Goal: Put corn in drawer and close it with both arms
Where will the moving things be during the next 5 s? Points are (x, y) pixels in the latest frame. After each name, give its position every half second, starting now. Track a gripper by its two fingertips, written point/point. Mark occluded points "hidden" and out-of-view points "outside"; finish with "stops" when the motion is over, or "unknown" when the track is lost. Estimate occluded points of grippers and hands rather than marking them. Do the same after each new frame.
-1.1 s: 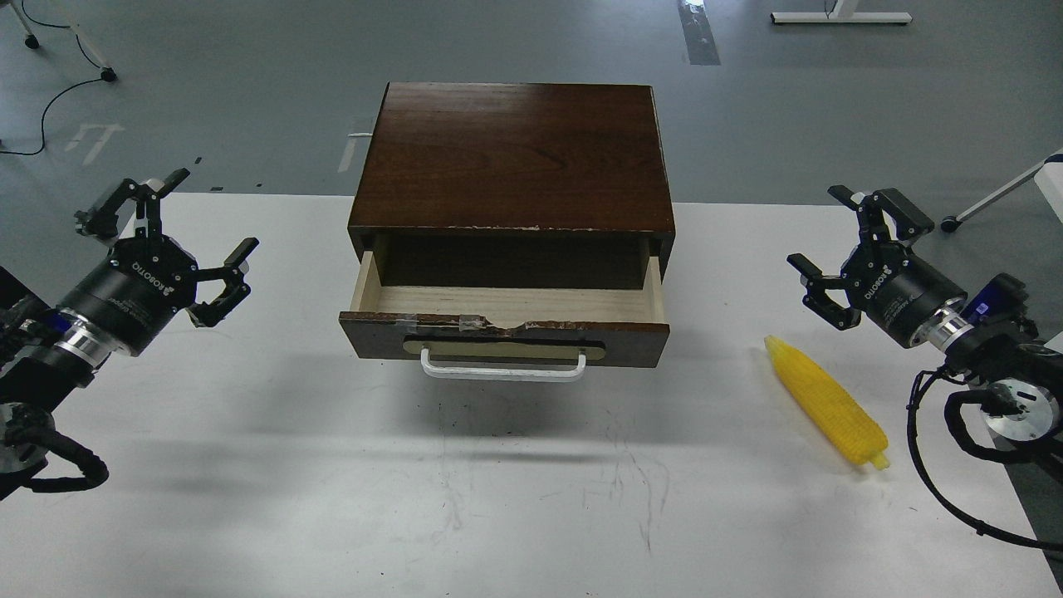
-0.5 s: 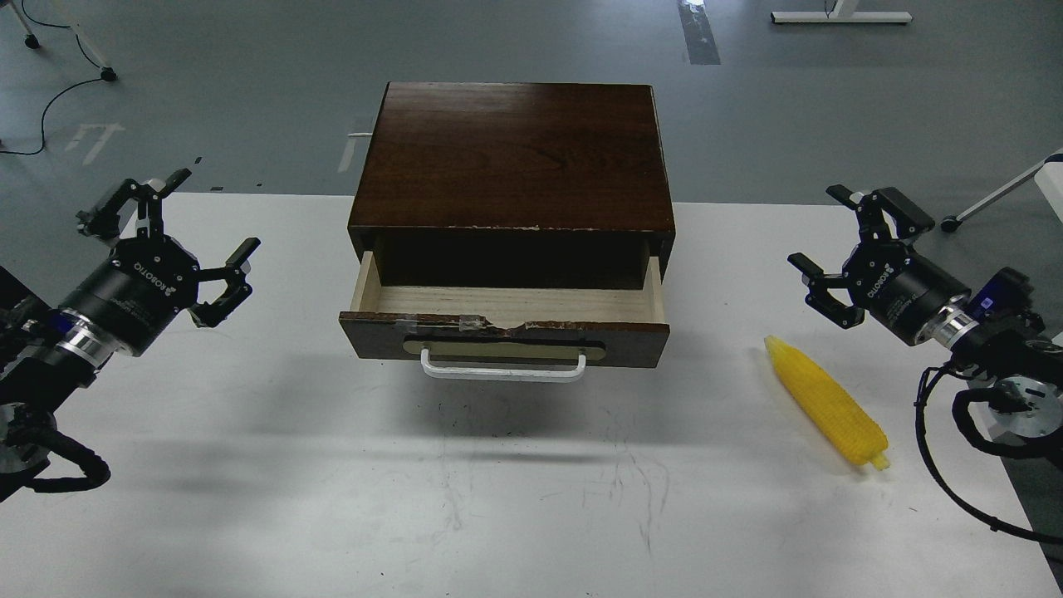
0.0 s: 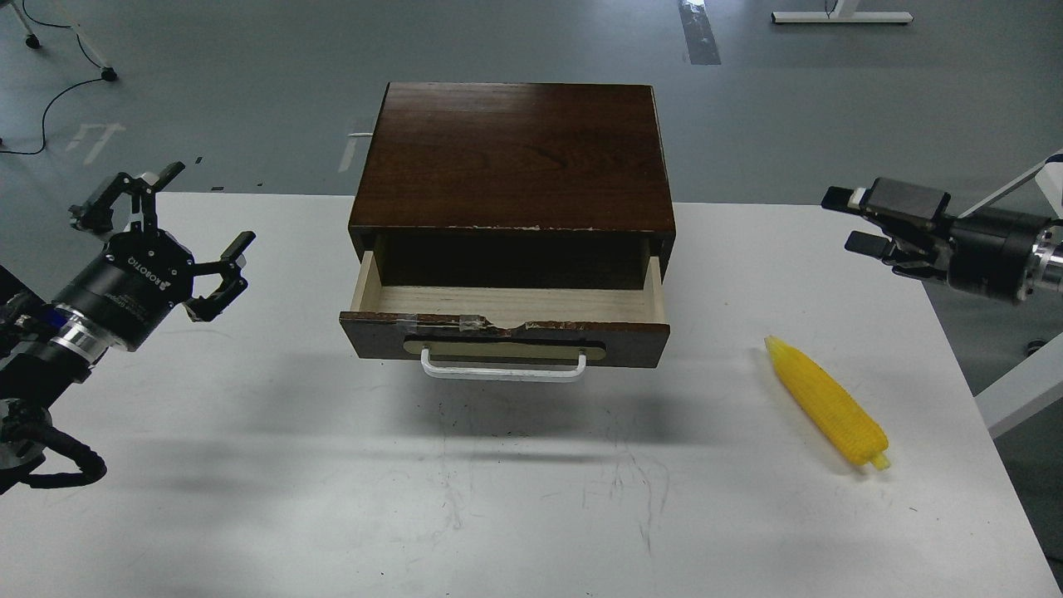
yellow corn cob: (827, 404) (827, 404) (827, 404) (819, 378) (753, 259) (578, 174) (557, 231) (544, 283) (541, 300) stops
robot's left gripper: (167, 161)/(237, 223) (166, 159)/(236, 221) (163, 157)/(233, 220) (163, 157)/(233, 220) (160, 153)/(230, 217) (147, 146)/(219, 210) (136, 144)/(209, 209) (130, 142)/(204, 208) (127, 139)/(200, 205) (12, 101)/(96, 167) outside/(221, 18)
robot's right gripper: (824, 232)/(855, 261) (829, 392)/(879, 381) (814, 412)/(860, 400) (830, 421)/(837, 419) (788, 258)/(795, 255) (601, 202)/(607, 193) (544, 284)/(554, 253) (533, 294)/(557, 226) (557, 58)/(614, 40) (796, 107)/(790, 170) (825, 197)/(800, 258)

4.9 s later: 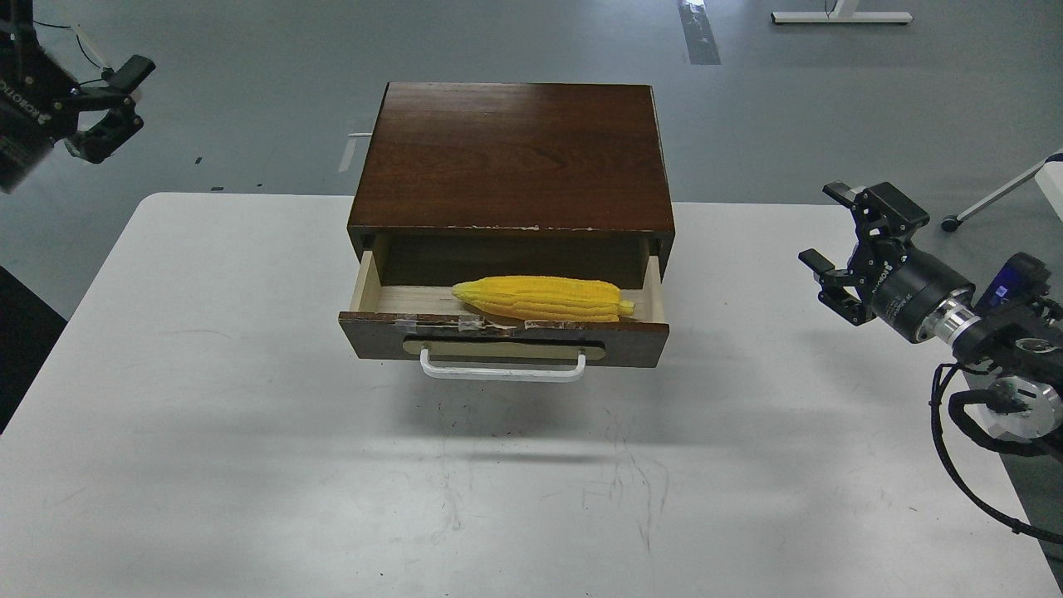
wooden drawer with white handle: (507, 307) (507, 307) (507, 307) (507, 307) (507, 307) (507, 304) (507, 285) (508, 267) (510, 249) stops
robot's left gripper: outside/(149, 33) (507, 209)/(493, 201) (604, 422)/(604, 422) (543, 463)/(543, 463) (514, 399)/(514, 399) (511, 376)/(511, 376) (497, 355)/(497, 355) (485, 322)/(485, 322) (483, 295)/(483, 295) (477, 279)/(477, 279) (419, 195)/(418, 242)
robot's right gripper: (828, 191)/(803, 253) (820, 206)/(795, 267) (823, 215)/(799, 275) (822, 220)/(799, 280) (817, 230)/(794, 289) (815, 233)/(792, 292) (814, 237)/(791, 296) (814, 241)/(792, 300) (814, 249)/(792, 308) (814, 251)/(792, 310) (825, 222)/(797, 282)

